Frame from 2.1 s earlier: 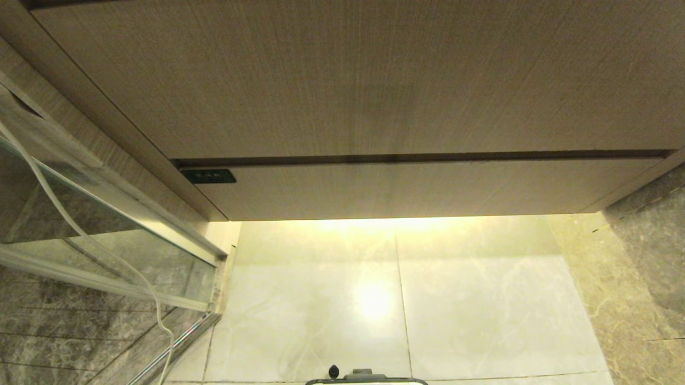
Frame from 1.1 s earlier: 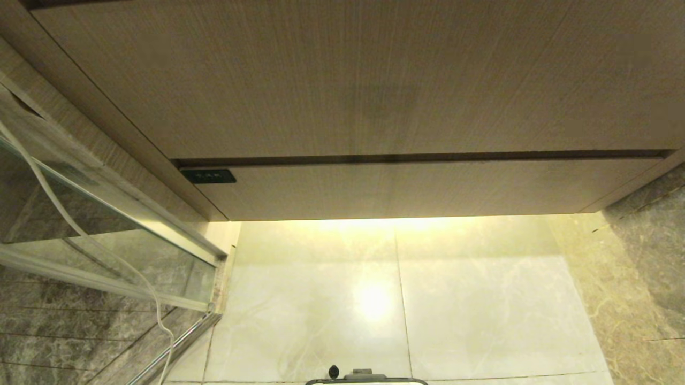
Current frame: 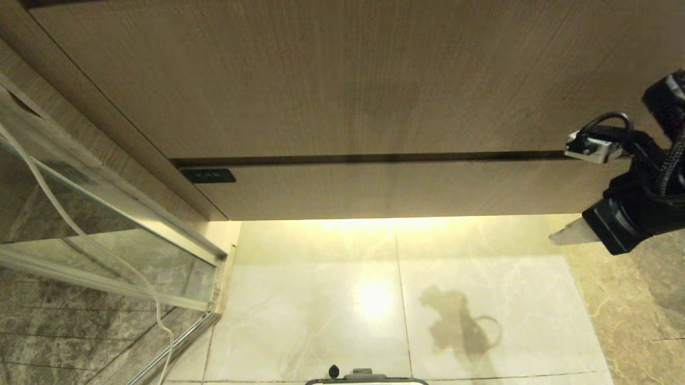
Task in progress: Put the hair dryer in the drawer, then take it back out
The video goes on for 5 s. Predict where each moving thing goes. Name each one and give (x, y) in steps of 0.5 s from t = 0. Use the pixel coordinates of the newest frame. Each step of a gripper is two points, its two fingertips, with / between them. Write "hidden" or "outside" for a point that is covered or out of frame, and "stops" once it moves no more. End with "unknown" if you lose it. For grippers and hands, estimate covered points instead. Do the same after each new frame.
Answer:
robot's right gripper: (551, 242)/(566, 230) (514, 276)/(523, 234) (481, 255)/(487, 200) (470, 253)/(475, 194) (463, 232)/(471, 177) (463, 226)/(473, 172) (464, 218)/(476, 165) (465, 219)/(478, 167) (464, 214)/(477, 163) (463, 209)/(477, 159) (460, 203)/(475, 154)

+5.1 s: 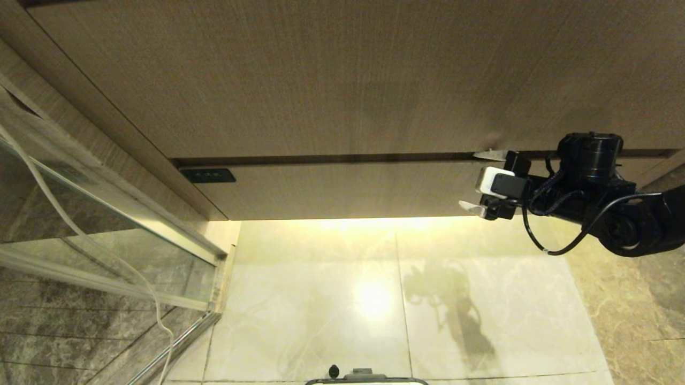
wooden drawer: (420, 188) (420, 190) (420, 192) (419, 196) (417, 206) (414, 217) (413, 223) (414, 229) (415, 236) (416, 244) (417, 251)
robot's right gripper: (460, 203)/(476, 155) (463, 207)/(480, 160) (467, 213)/(484, 169) (472, 231)/(486, 186) (480, 255)/(492, 209) (485, 263)/(500, 216) (499, 266)/(519, 218) (532, 252)/(545, 230) (609, 260)/(611, 260) outside outside

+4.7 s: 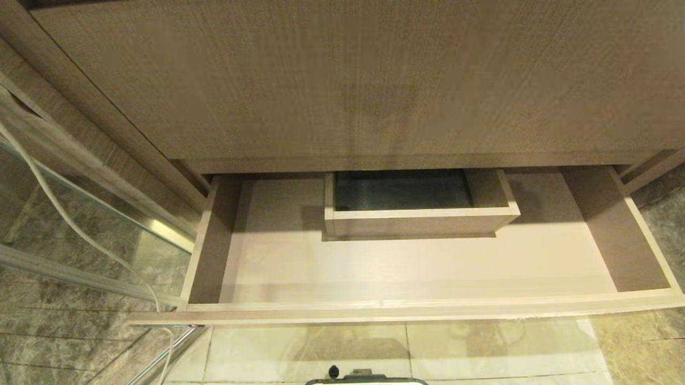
wooden drawer: (416, 247) (417, 254) (417, 257) (417, 257) (417, 257) (417, 257) (417, 257) (417, 257) (417, 257) (417, 257) (416, 262)

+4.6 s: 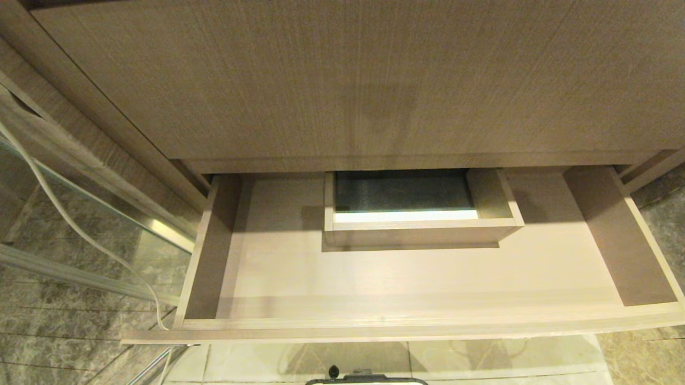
wooden drawer: (417, 257) (416, 264) (414, 271) (410, 277) (407, 282) (403, 286) (402, 288) (404, 298) (405, 323) (407, 346) (409, 359)
white hair dryer: hidden hidden (661, 4) (625, 28) (597, 66) (578, 87) (571, 98) (578, 105) (598, 132) (619, 164) (630, 180)

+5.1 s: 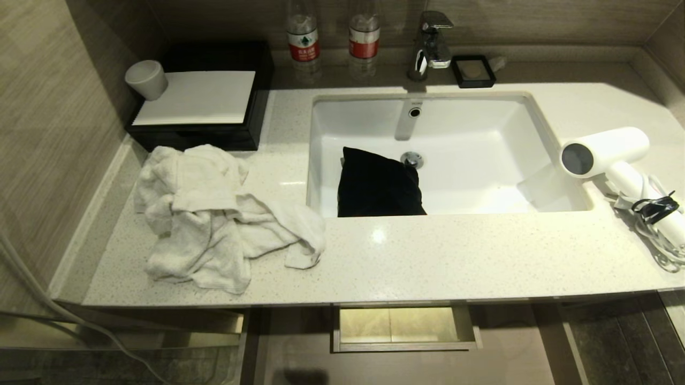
white hair dryer: (633, 183) (637, 189) (641, 196) stops
robot's right gripper: outside outside outside (613, 295)/(614, 294) outside outside outside outside (675, 196)/(677, 196) (669, 205)/(678, 203) (648, 215)/outside

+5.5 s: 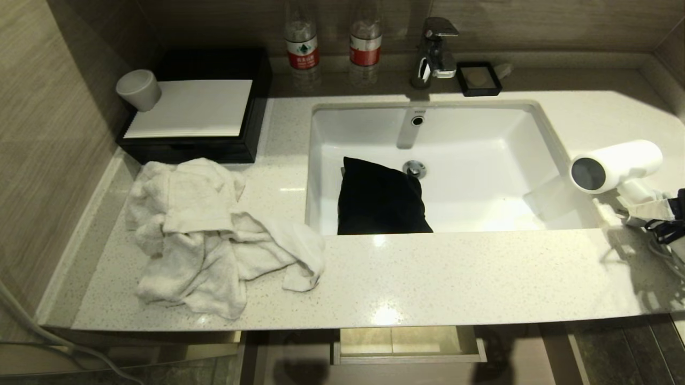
wooden drawer: (411, 372) (411, 372) (411, 372) (411, 372) (411, 372) (411, 372) (411, 372) (412, 372) (412, 372) (413, 369) (410, 353)
white hair dryer: (641, 197) (641, 197) (639, 197) (645, 196) (654, 204) (663, 217) (673, 230) (675, 247) (676, 264) (677, 276) (679, 279)
robot's right gripper: (632, 214)/outside (608, 210)/(658, 203) (603, 214)/(642, 209) (620, 214)/(639, 212) (642, 215)/(664, 212) (668, 252)/outside (678, 261)/outside (683, 283)/outside (684, 306)/outside (684, 317)/outside outside

